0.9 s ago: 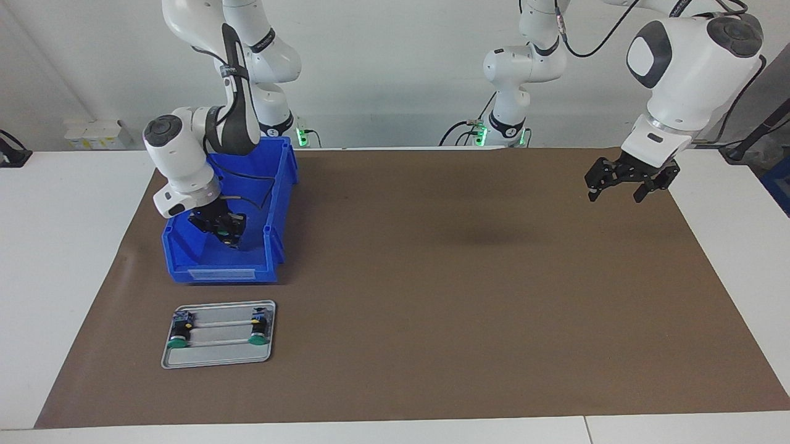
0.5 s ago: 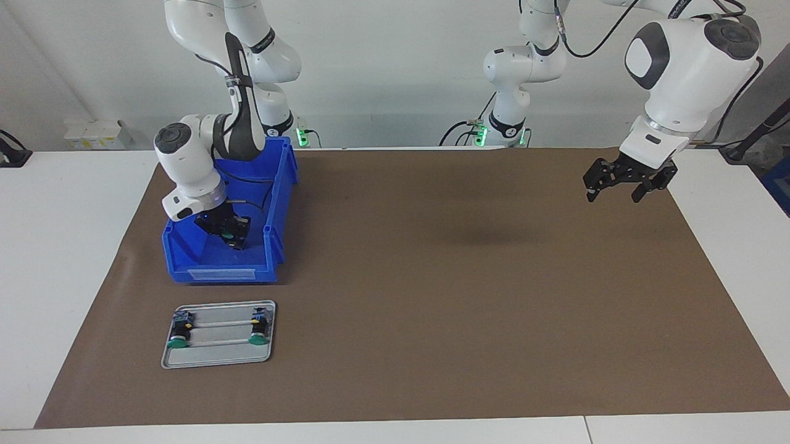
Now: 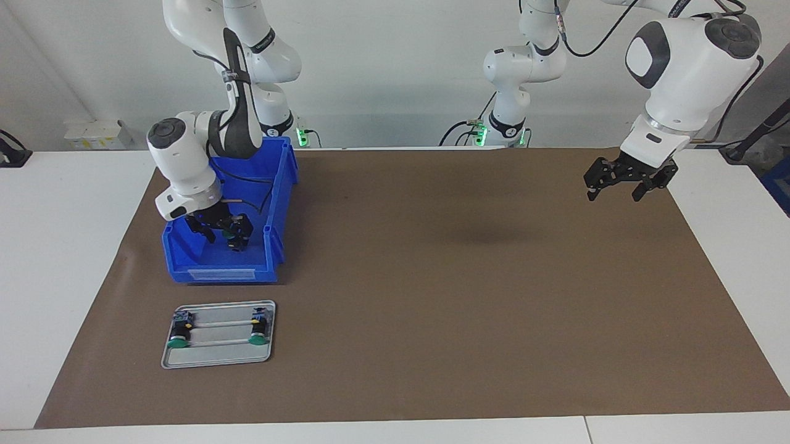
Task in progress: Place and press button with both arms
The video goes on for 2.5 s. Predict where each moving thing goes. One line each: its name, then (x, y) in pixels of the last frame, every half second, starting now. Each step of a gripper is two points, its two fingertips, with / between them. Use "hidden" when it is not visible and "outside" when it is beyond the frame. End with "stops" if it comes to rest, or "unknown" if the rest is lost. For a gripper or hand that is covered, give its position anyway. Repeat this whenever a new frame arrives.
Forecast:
robot's right gripper: (213, 241)/(244, 244) (179, 212)/(219, 214) (186, 177)/(229, 181) (183, 155)/(229, 159) (166, 154)/(213, 156) (167, 157)/(213, 159)

